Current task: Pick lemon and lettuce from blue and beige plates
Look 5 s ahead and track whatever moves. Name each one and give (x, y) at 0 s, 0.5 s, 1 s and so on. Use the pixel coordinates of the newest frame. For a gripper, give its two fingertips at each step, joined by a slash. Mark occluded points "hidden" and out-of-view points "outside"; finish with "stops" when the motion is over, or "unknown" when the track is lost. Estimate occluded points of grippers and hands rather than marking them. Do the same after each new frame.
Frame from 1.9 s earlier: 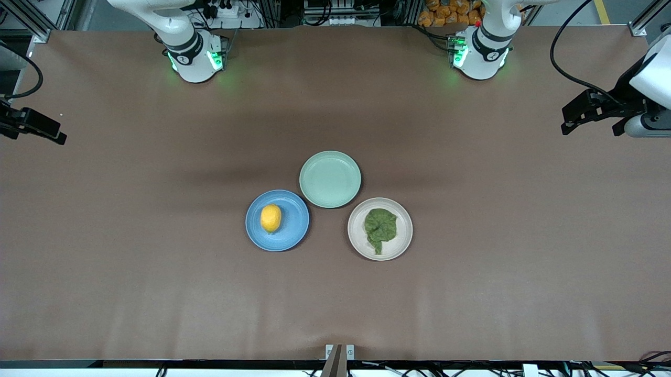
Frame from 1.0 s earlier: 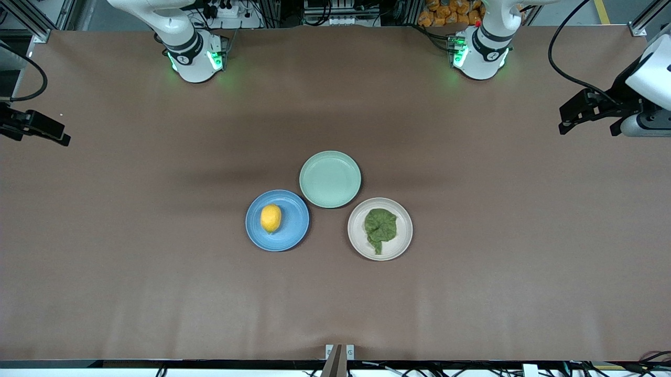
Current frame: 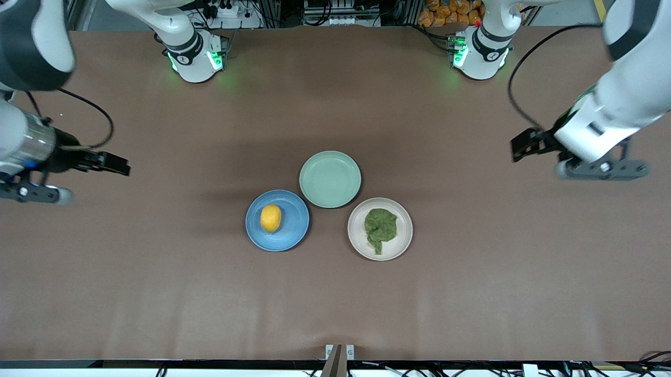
yellow lemon: (270, 218) (270, 218) (270, 218) (270, 218) (270, 218) (270, 218) (270, 218) (269, 218) (268, 218) (242, 215) (212, 213)
robot's left gripper: (515, 159)/(557, 160) (473, 190)/(511, 190) (445, 208)/(482, 208) (417, 223)/(451, 221) (395, 230)/(427, 229) (381, 229)/(411, 230) (369, 231)/(398, 233) (366, 234)/(394, 235) (366, 234)/(392, 234) (373, 235)/(380, 235) (379, 240)/(379, 240)
robot's right gripper: (89, 168)/(127, 171) (147, 190)/(181, 194) (199, 206)/(230, 210) (232, 213)/(261, 217) (247, 215)/(274, 218) (252, 218)/(279, 222) (256, 217)/(282, 221) (262, 218)/(279, 221) (261, 217)/(278, 220) (234, 212)/(253, 214) (203, 212)/(222, 213)

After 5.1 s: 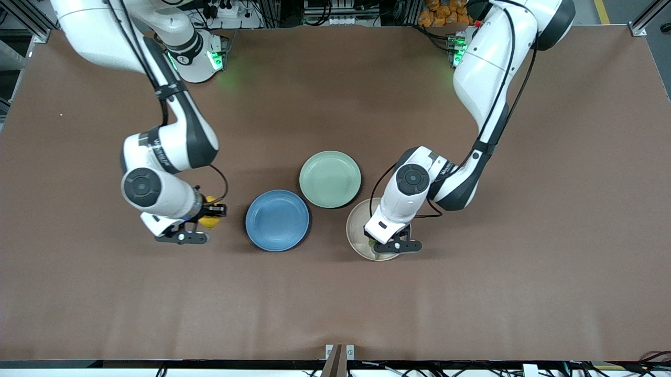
yellow lemon: (209, 213) (176, 215) (173, 214) (170, 213) stops
green lettuce leaf: (382, 231) (395, 233) (420, 236) (445, 240) (472, 241) (484, 242) (469, 243) stops
robot's left gripper: (379, 241)/(380, 241) (392, 240)/(393, 240) (416, 237)/(416, 237) (441, 244)/(442, 244) (477, 246)/(478, 246) (491, 248)/(492, 247) (480, 244)/(502, 240) (489, 234)/(520, 227) (491, 208)/(523, 201) (494, 197)/(527, 190) (495, 190)/(528, 183)
robot's right gripper: (199, 213)/(219, 213) (166, 216)/(186, 215) (164, 218)/(183, 216) (163, 215)/(181, 213) (159, 212)/(177, 210) (159, 213)/(178, 212) (142, 211)/(171, 209) (125, 208)/(157, 207) (106, 194)/(140, 193) (80, 177)/(119, 175) (57, 161)/(99, 160)

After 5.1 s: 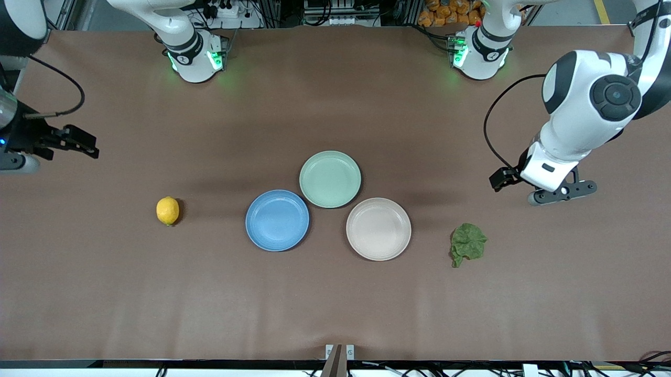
robot's left gripper: (497, 189)/(530, 182) (505, 181)/(541, 174) (522, 181)/(560, 173) (534, 159)/(575, 155) (546, 143)/(590, 141) (550, 134)/(596, 133) stops
robot's right gripper: (54, 156)/(96, 154) (39, 138)/(82, 136) (34, 134)/(77, 134) (34, 129)/(77, 131) (27, 126)/(72, 129) (23, 125)/(69, 128) (23, 125)/(69, 128) (22, 125)/(68, 128) (17, 124)/(63, 128) stops

